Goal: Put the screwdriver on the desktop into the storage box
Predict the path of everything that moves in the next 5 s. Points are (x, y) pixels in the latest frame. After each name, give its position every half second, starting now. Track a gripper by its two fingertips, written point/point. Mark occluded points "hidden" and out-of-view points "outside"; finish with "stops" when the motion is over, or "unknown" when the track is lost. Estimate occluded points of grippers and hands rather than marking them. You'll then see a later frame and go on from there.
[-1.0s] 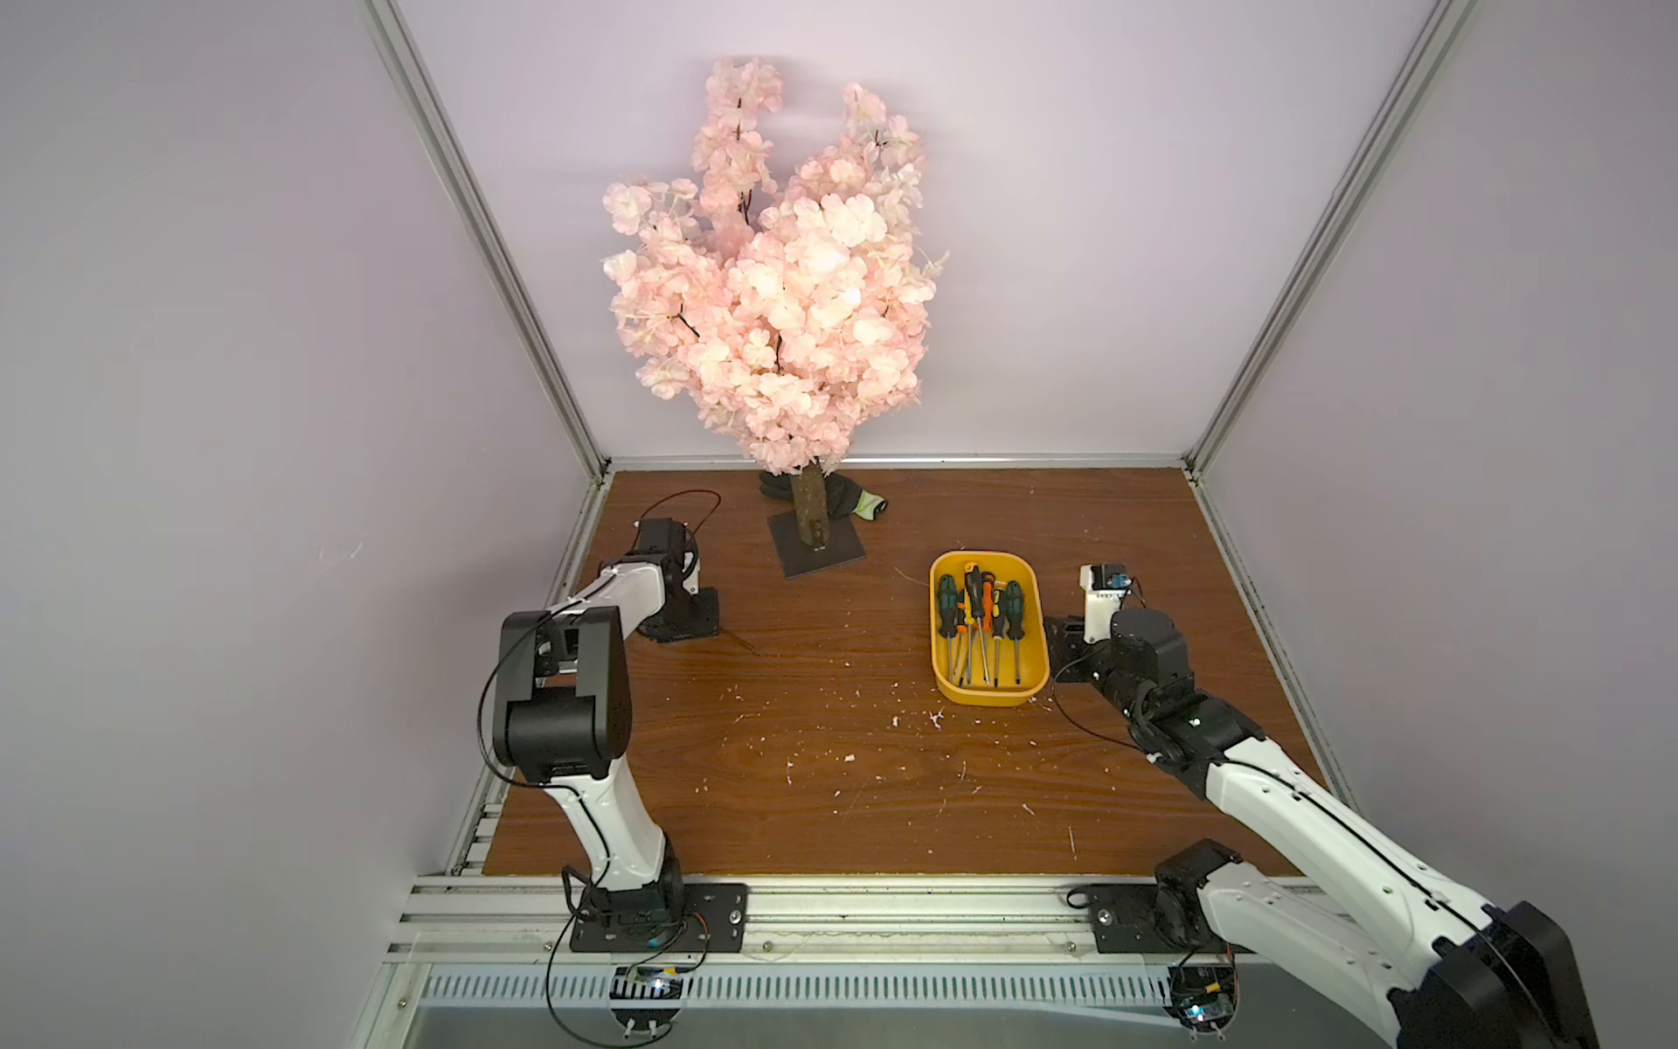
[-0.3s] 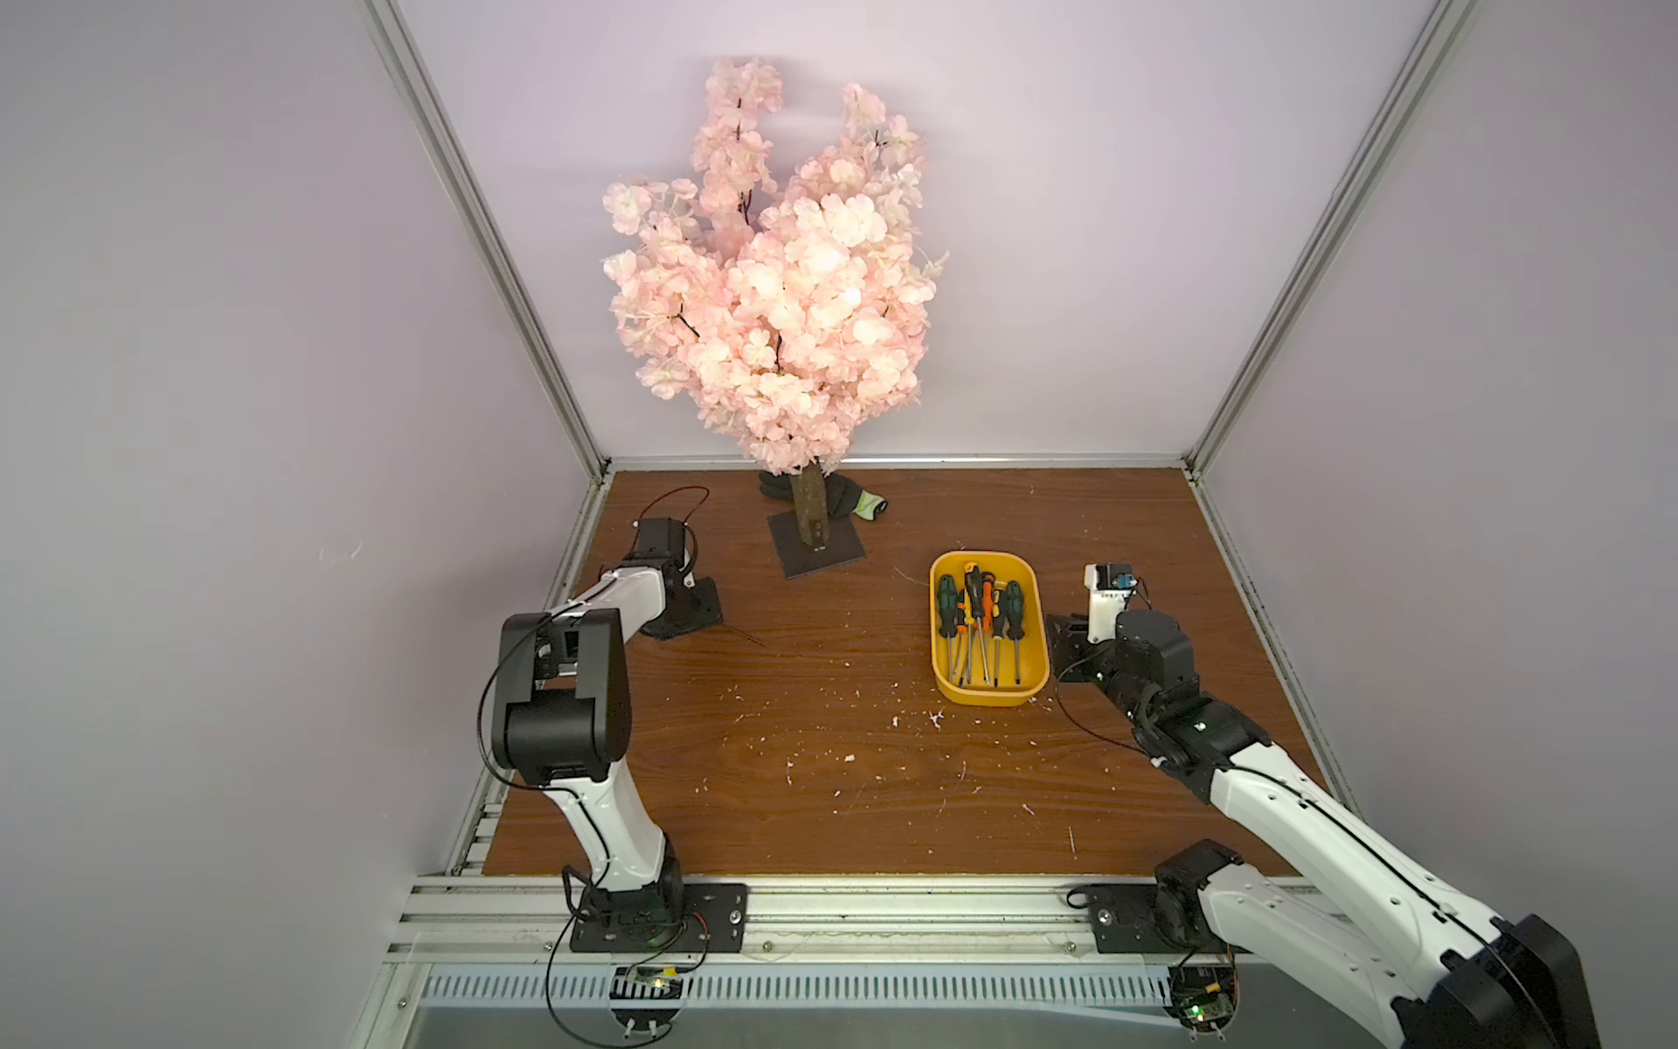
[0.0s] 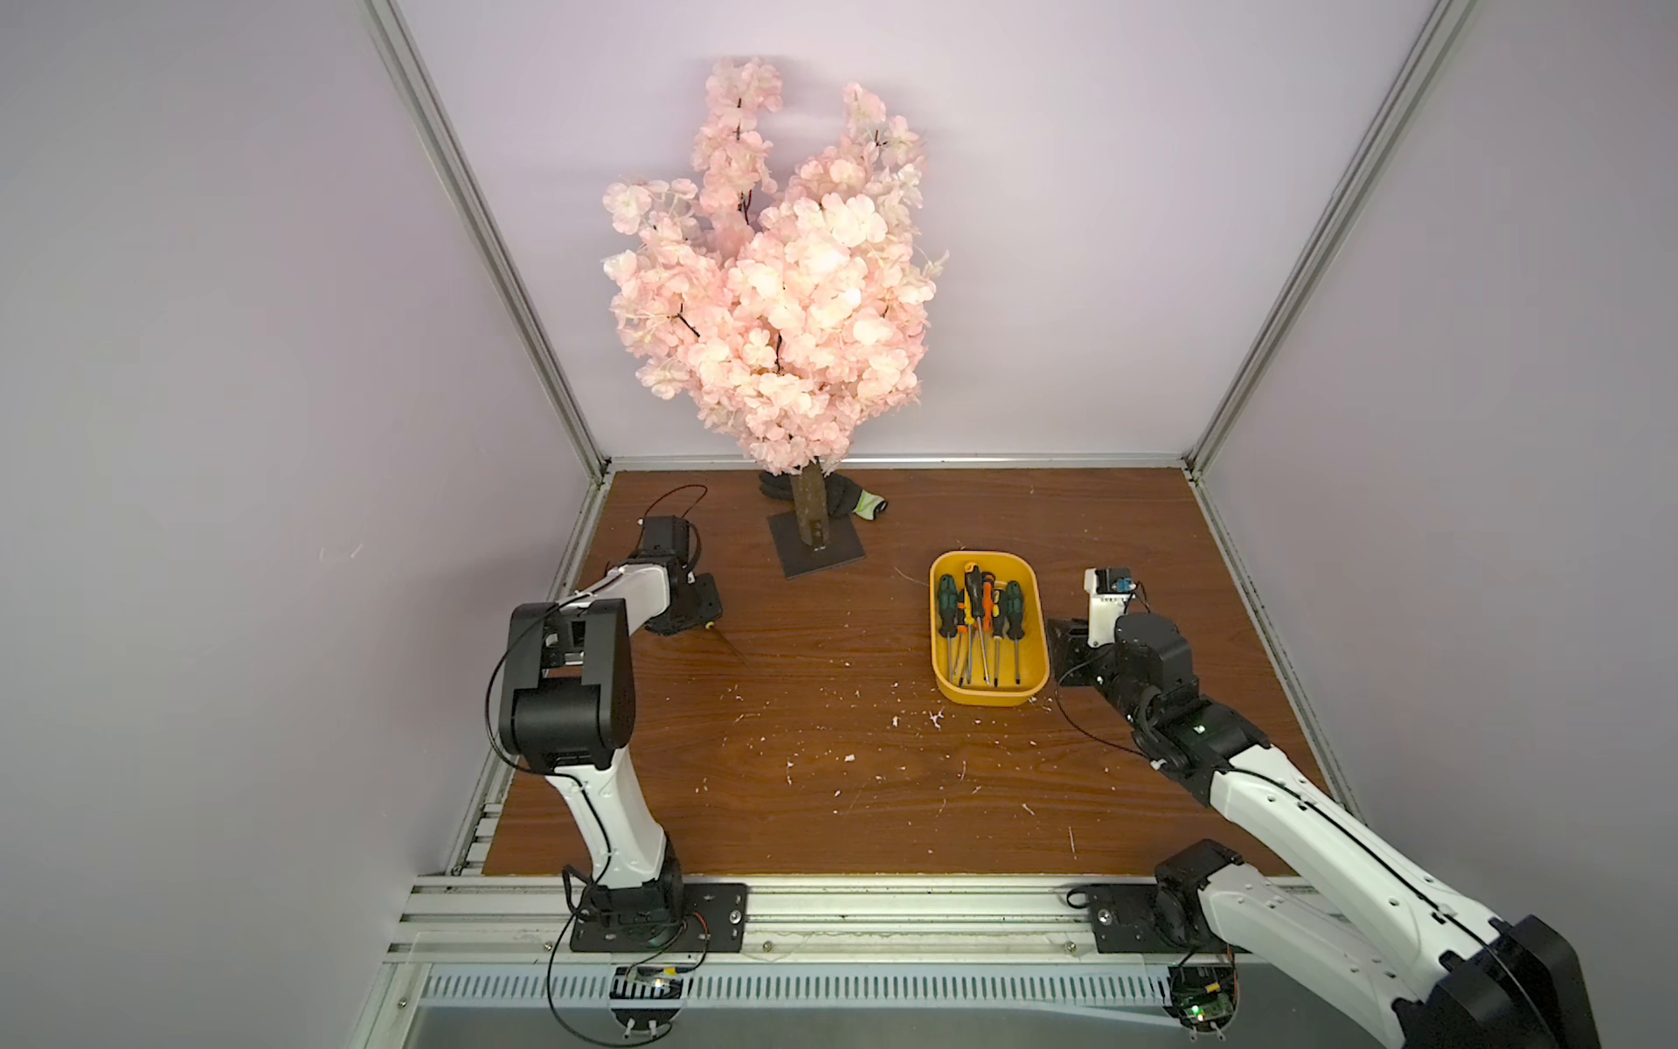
black and yellow screwdriver: (710, 622) (745, 619) (801, 610) (860, 629) (893, 660) (908, 676) (910, 675) (915, 650) (926, 620) (932, 610) (935, 608)
robot's left gripper: (689, 618)/(714, 609) (708, 617)/(720, 614) (806, 583)/(817, 586) (885, 616)/(893, 622) (918, 635)/(924, 643) (930, 650)/(936, 657) (930, 656)/(937, 663) (928, 621)/(937, 627) (937, 599)/(947, 606) stops
robot's right gripper: (1047, 622)/(1070, 621) (1048, 624)/(1071, 623) (1035, 613)/(1058, 606) (989, 628)/(1010, 599) (958, 664)/(965, 626) (951, 662)/(955, 625) (952, 651)/(961, 614) (961, 599)/(985, 580) (945, 574)/(952, 570) stops

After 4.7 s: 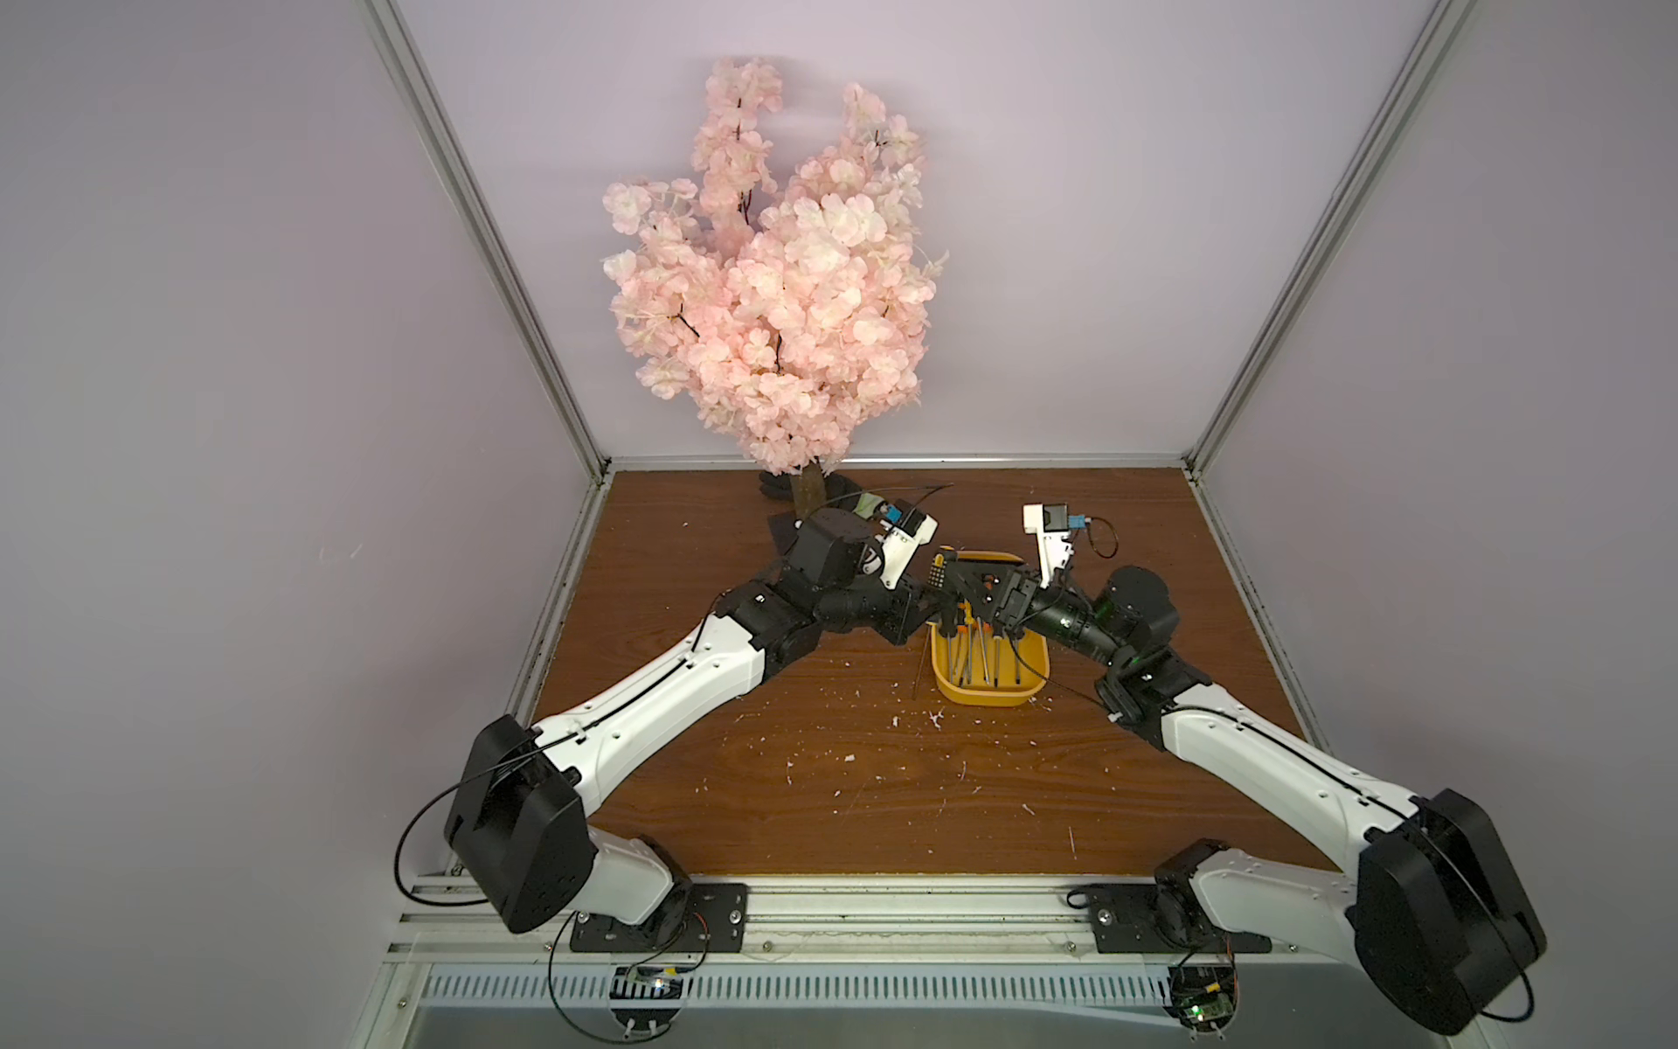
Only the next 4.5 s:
black and yellow screwdriver: (933, 608) (935, 608) (955, 595) (981, 587) (1002, 601) (1009, 623) stops
robot's left gripper: (938, 594)/(949, 601) (945, 599)/(955, 607) (949, 600)/(959, 608) (891, 604)/(915, 616) (867, 616)/(893, 626) (854, 611)/(885, 620) (799, 582)/(858, 588) (649, 580)/(713, 562) (627, 636)/(690, 618) (642, 624)/(706, 614)
robot's right gripper: (946, 569)/(956, 565) (947, 571)/(959, 567) (941, 564)/(946, 562) (983, 518)/(994, 520) (994, 543)/(1009, 544) (990, 563)/(1012, 564) (1007, 528)/(1037, 529) (1093, 558)/(1163, 567) (1143, 616)/(1215, 636) (1107, 625)/(1175, 634)

